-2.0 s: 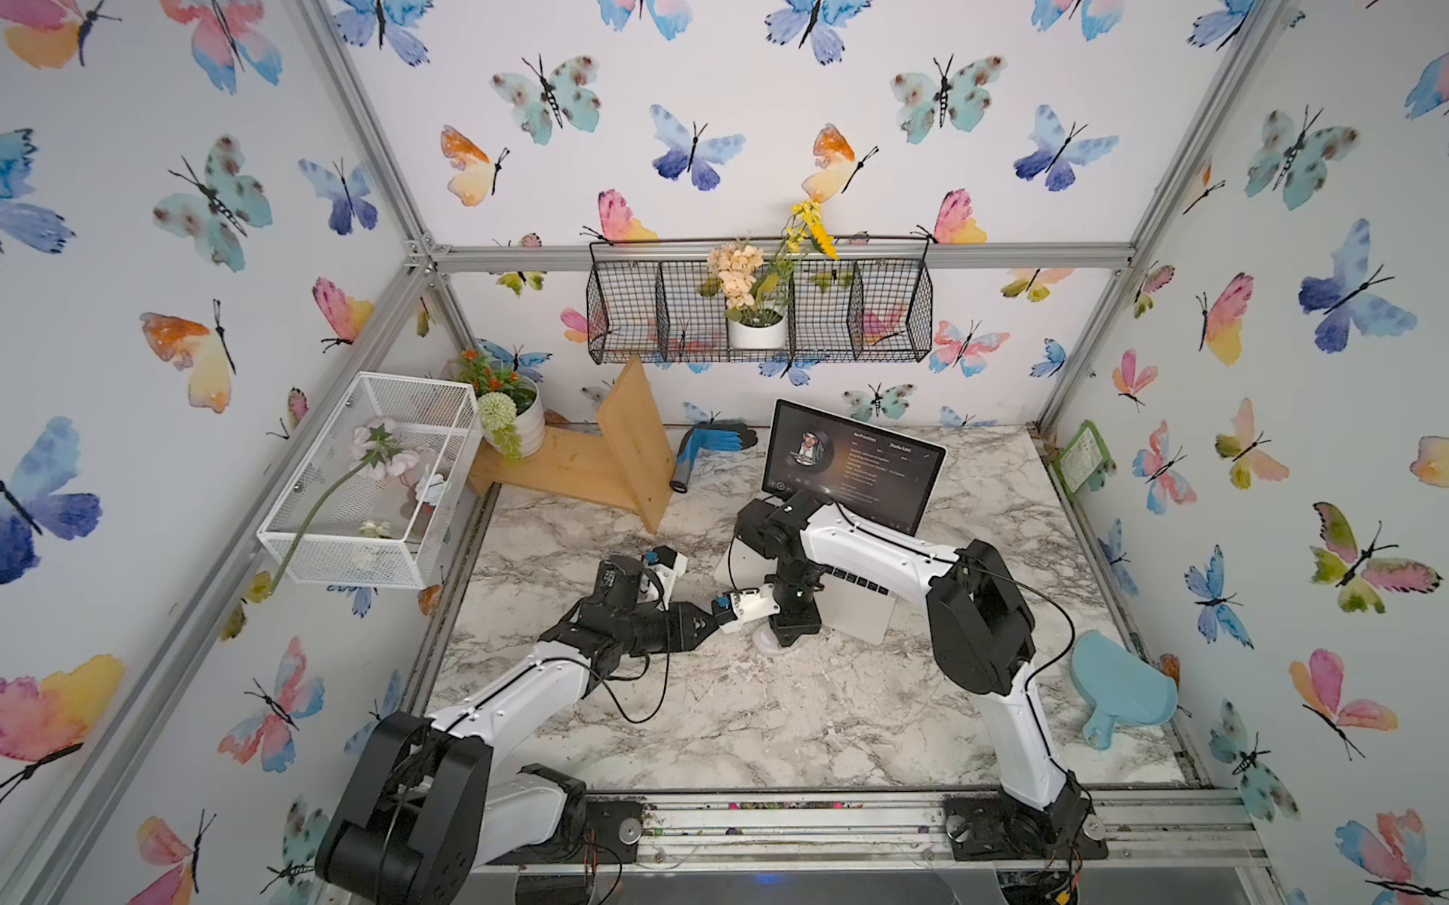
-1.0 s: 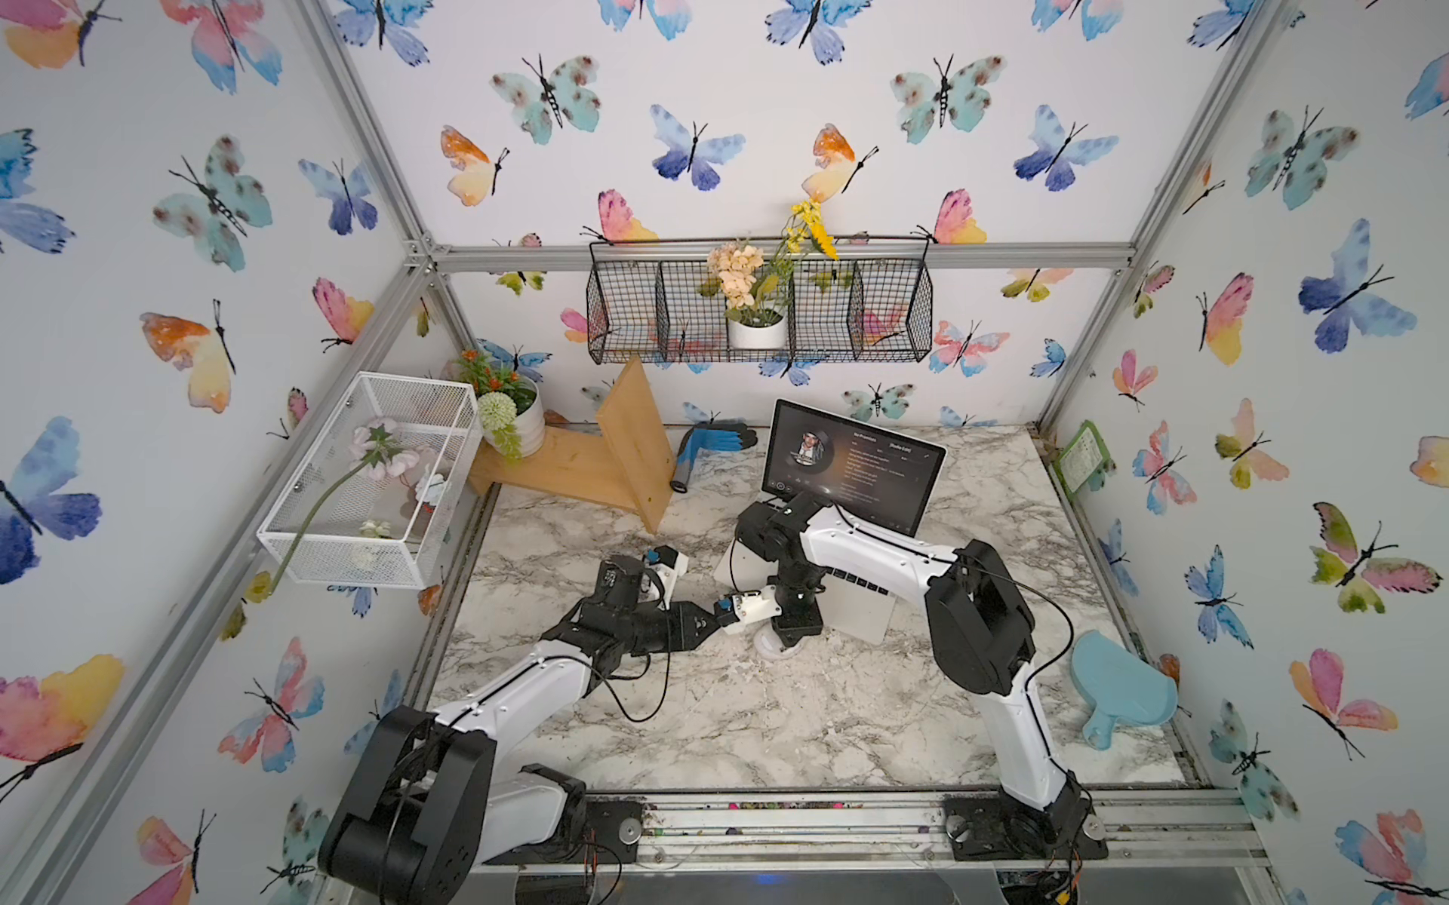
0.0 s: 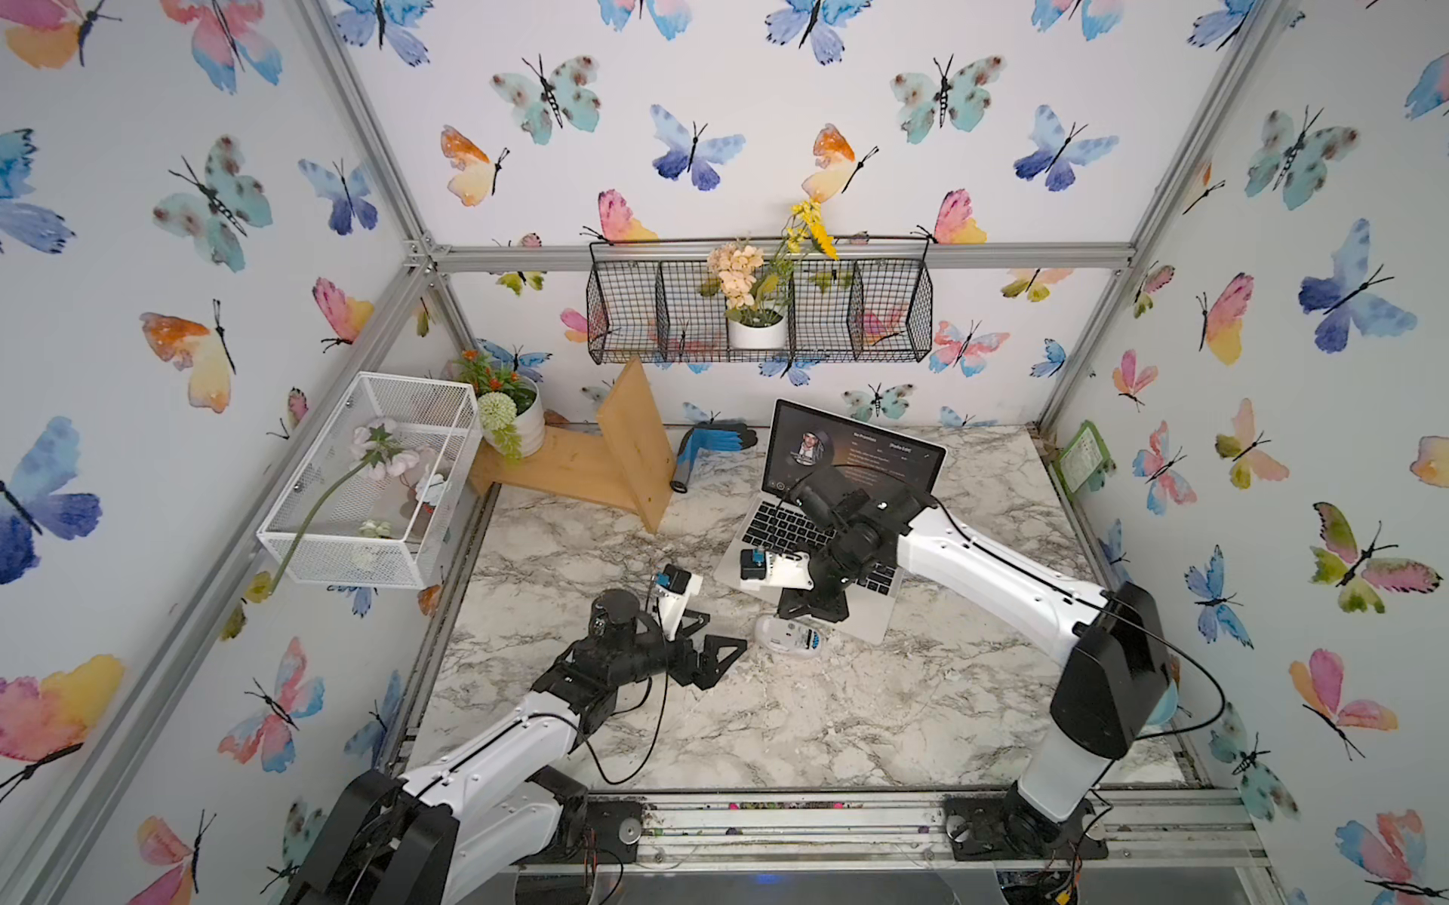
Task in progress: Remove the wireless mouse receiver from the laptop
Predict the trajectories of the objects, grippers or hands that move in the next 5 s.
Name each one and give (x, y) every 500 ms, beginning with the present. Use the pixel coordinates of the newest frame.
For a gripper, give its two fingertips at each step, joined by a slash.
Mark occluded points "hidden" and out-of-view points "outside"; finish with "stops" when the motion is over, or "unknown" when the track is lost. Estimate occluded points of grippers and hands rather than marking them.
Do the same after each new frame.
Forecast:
robot's left gripper: (711, 620)/(746, 645) (755, 610)/(788, 655) (762, 645)/(770, 651) (753, 649)/(753, 650) (752, 621)/(753, 622) (762, 605)/(763, 605) (752, 610)/(756, 613) (714, 602)/(754, 645) (734, 629)/(769, 673) (752, 614)/(784, 657) (758, 626)/(778, 657)
robot's right gripper: (784, 615)/(784, 610) (795, 607)/(795, 602) (816, 570)/(817, 566) (816, 605)/(818, 602) (815, 630)/(817, 628) (802, 654)/(804, 651) (786, 649)/(788, 646) (818, 581)/(819, 577) (827, 573)/(828, 569) stops

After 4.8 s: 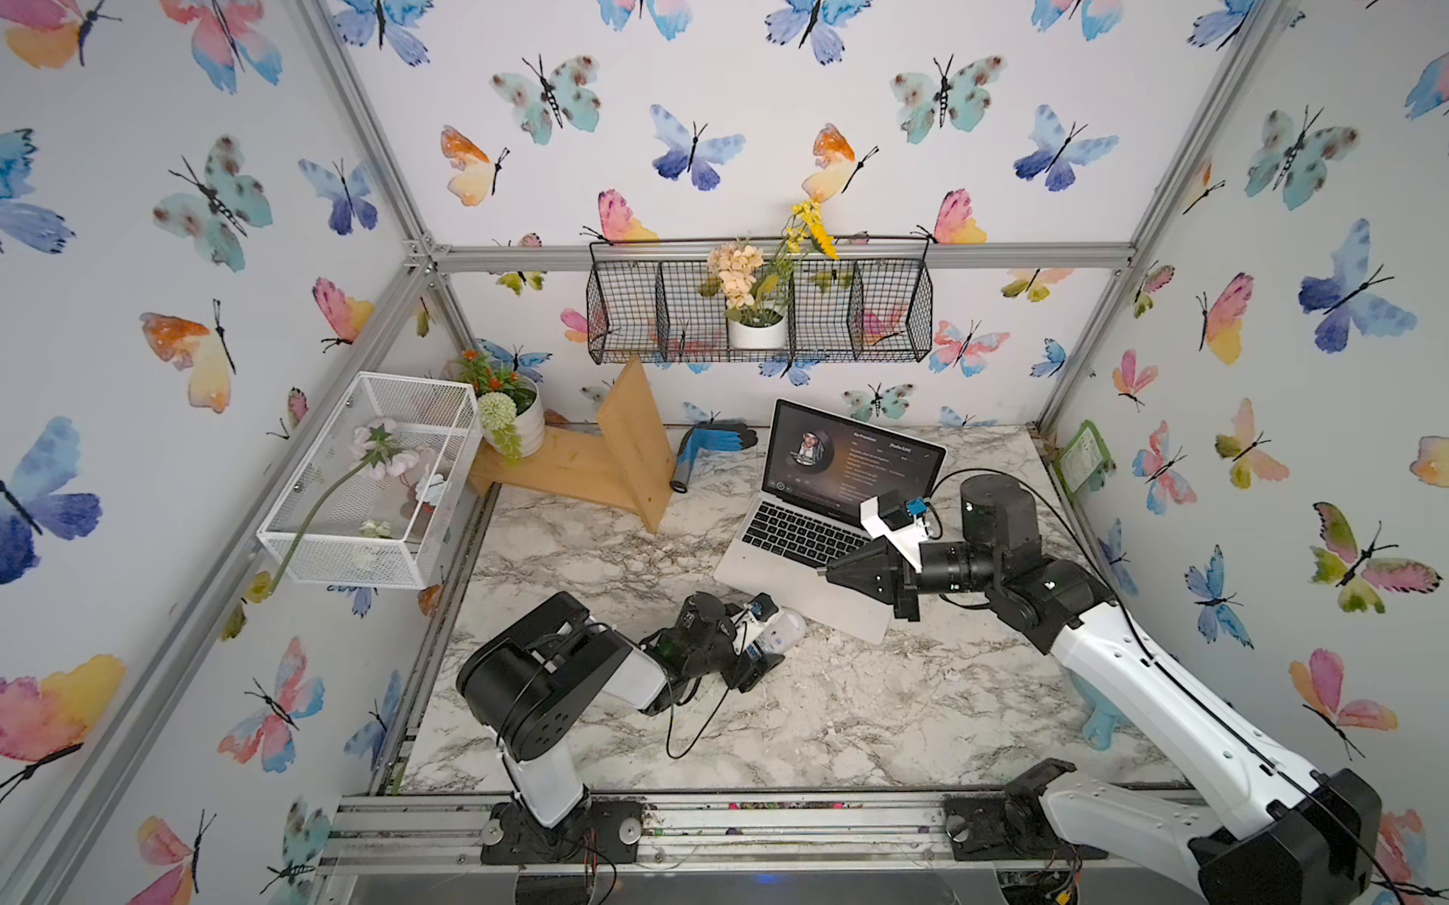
white wireless mouse: (777, 636) (773, 632) (788, 606) (798, 621) (796, 648) (793, 667) (787, 672) stops
robot's left gripper: (759, 623)/(782, 659) (755, 628)/(773, 655) (773, 597)/(789, 630) (789, 616)/(797, 652) (784, 651)/(789, 687) (779, 656)/(783, 693) stops
robot's right gripper: (828, 574)/(828, 569) (828, 577)/(829, 572) (846, 547)/(847, 542) (817, 608)/(817, 603) (824, 619)/(823, 614) (816, 642)/(815, 637) (809, 660)/(808, 656) stops

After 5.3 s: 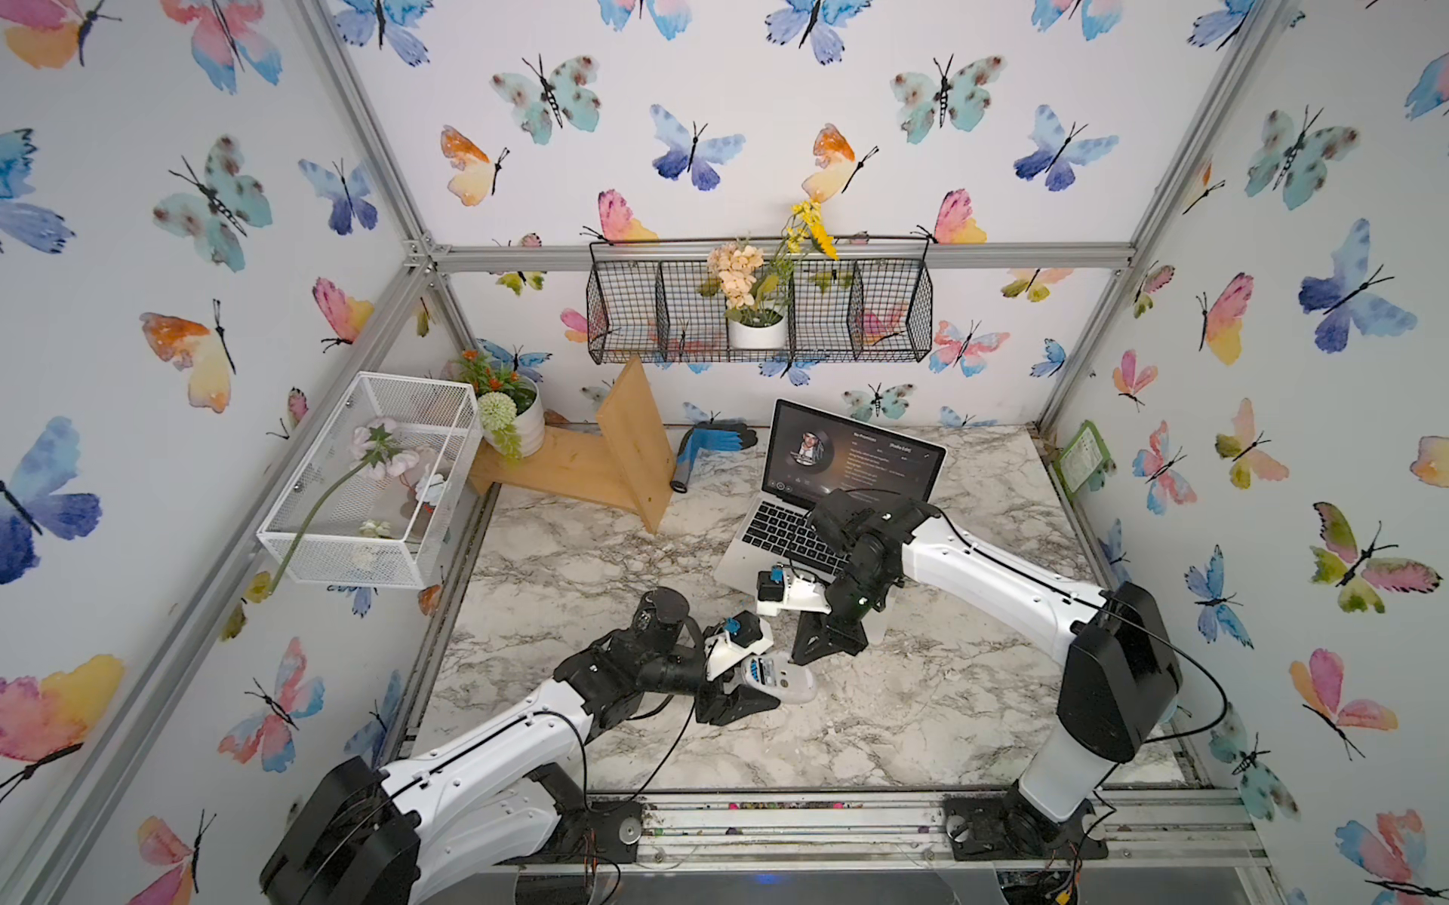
white wireless mouse: (777, 674) (779, 674) (777, 664) (774, 653) (774, 648) (775, 644) (776, 640) (777, 629) (775, 618) stops
robot's left gripper: (770, 662)/(777, 699) (772, 660)/(780, 697) (769, 648)/(777, 686) (769, 638)/(777, 678) (767, 636)/(776, 675) (767, 631)/(776, 671) (767, 628)/(776, 668) (767, 615)/(777, 658) (764, 606)/(775, 650) stops
robot's right gripper: (798, 663)/(797, 659) (797, 663)/(797, 659) (794, 654)/(793, 645) (795, 647)/(793, 634) (796, 647)/(794, 630) (798, 647)/(796, 622) (799, 641)/(796, 613) (813, 631)/(811, 598) (861, 491)/(886, 465) (829, 496)/(838, 515) (794, 531)/(806, 546)

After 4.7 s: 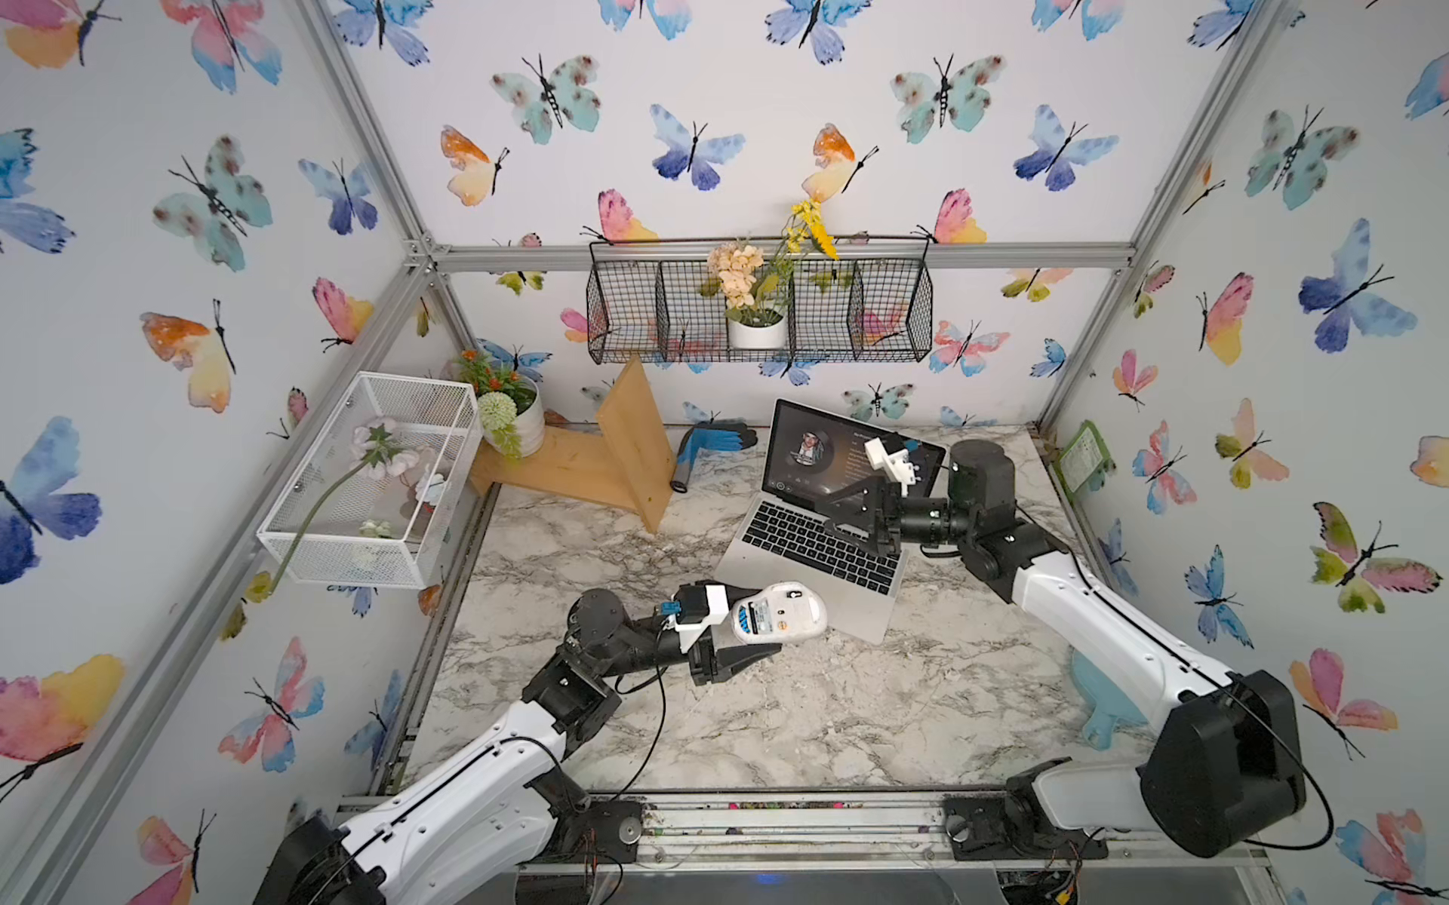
robot's right gripper: (816, 506)/(825, 527) (781, 559)/(795, 573) (789, 563)/(796, 579) (782, 579)/(787, 595) (777, 585)/(781, 599) (776, 584)/(779, 597) (776, 583)/(778, 594) (776, 584)/(779, 597) (781, 548)/(794, 552) (827, 531)/(836, 507) (823, 557)/(821, 536)

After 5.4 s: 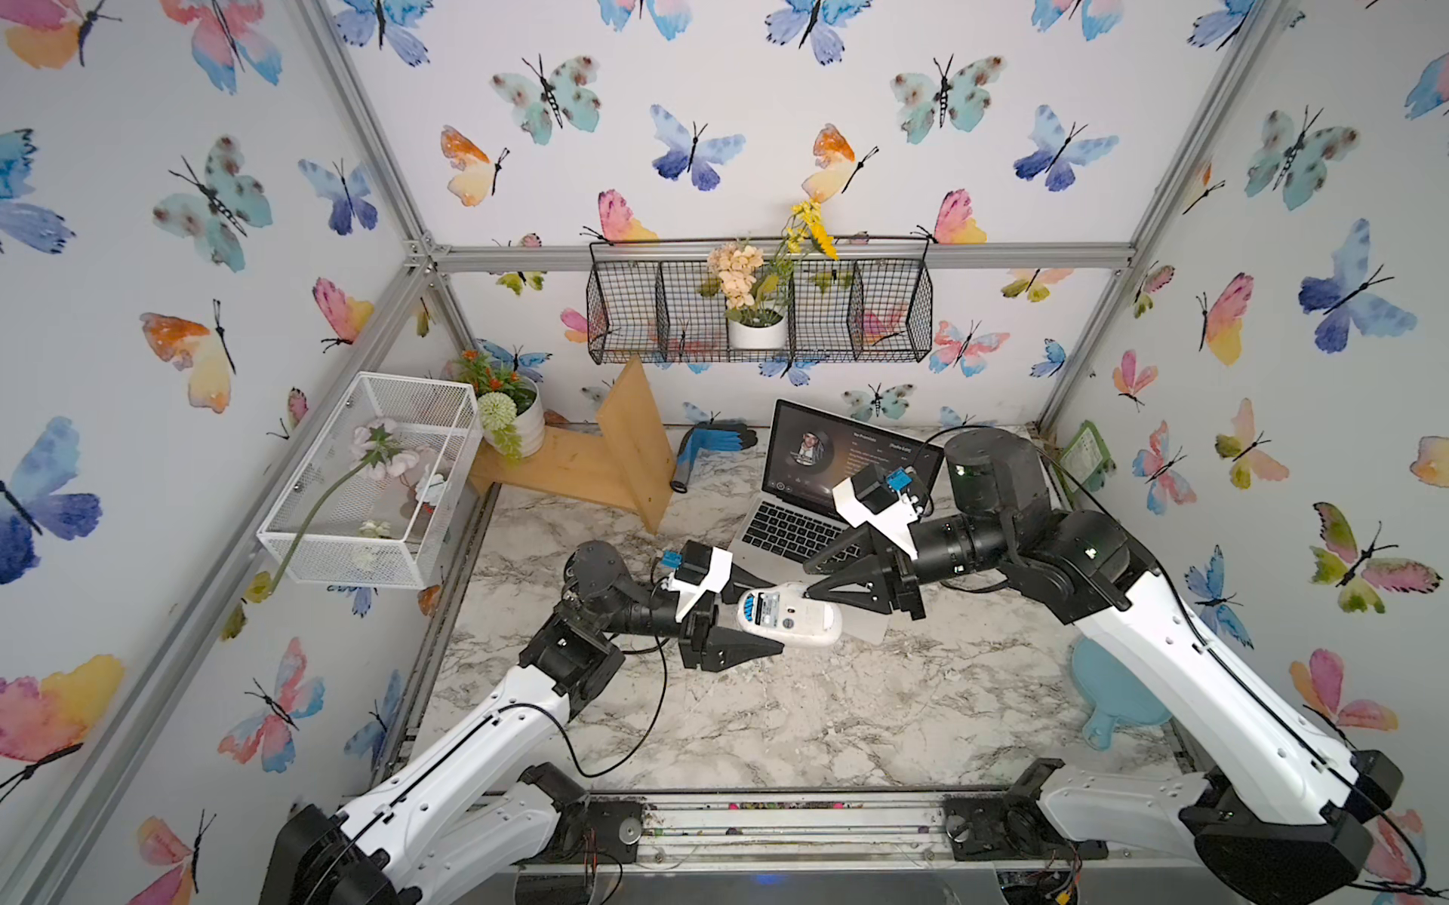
white wireless mouse: (788, 615) (786, 604) (781, 597) (781, 597) (781, 597) (781, 597) (778, 595) (776, 589) stops
robot's left gripper: (784, 594)/(781, 640) (779, 584)/(778, 629) (776, 580)/(776, 624) (776, 579)/(776, 624) (776, 579)/(776, 624) (776, 579)/(775, 624) (772, 578)/(773, 624) (768, 570)/(772, 616) stops
robot's right gripper: (810, 590)/(807, 567) (809, 574)/(810, 559) (802, 572)/(803, 564) (798, 577)/(798, 570) (797, 577)/(798, 568) (796, 580)/(797, 558) (801, 549)/(821, 509) (801, 559)/(813, 560) (802, 544)/(799, 550) (782, 561)/(781, 567) (780, 558)/(780, 563)

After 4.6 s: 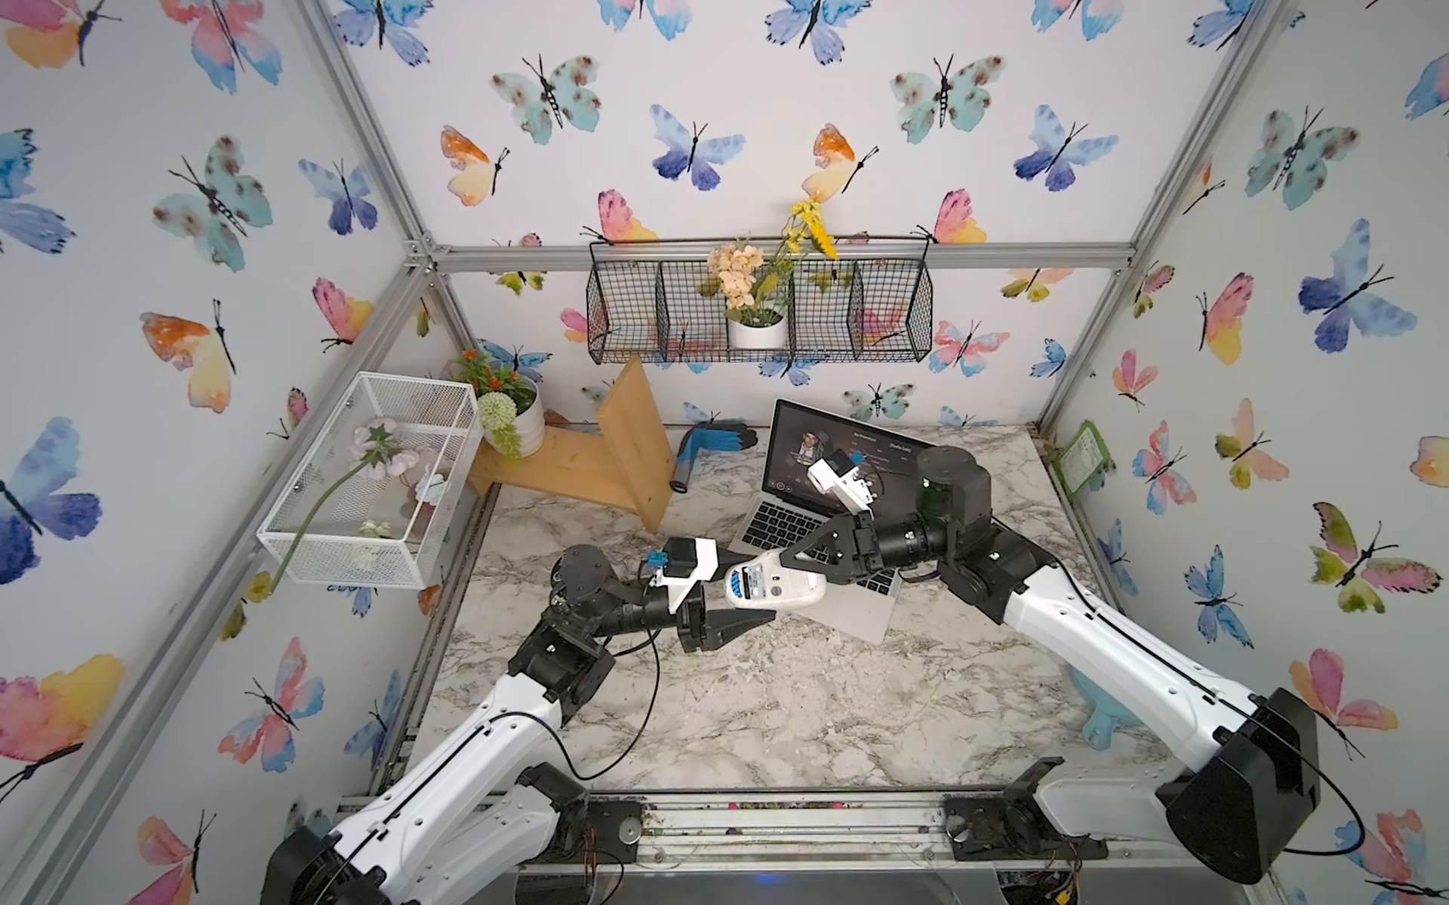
white wireless mouse: (774, 581) (774, 581) (774, 581) (776, 580) (794, 555) (794, 585) (852, 640) (901, 654) (913, 639) (932, 619) (944, 609)
robot's left gripper: (765, 564)/(773, 609) (765, 564)/(773, 609) (765, 565)/(772, 610) (765, 565)/(772, 610) (778, 540)/(790, 567) (775, 586)/(803, 596) (870, 643)/(898, 661) (885, 651)/(916, 667) (895, 616)/(945, 635) (904, 603)/(952, 621) (880, 551)/(925, 575)
robot's right gripper: (782, 560)/(781, 566) (779, 558)/(779, 563) (778, 555)/(778, 562) (777, 555)/(780, 559) (875, 525)/(921, 496) (962, 491)/(1038, 486) (1029, 479)/(1103, 493) (1035, 462)/(1108, 480) (1020, 461)/(1089, 478) (1009, 487)/(1075, 505) (994, 518)/(1057, 537)

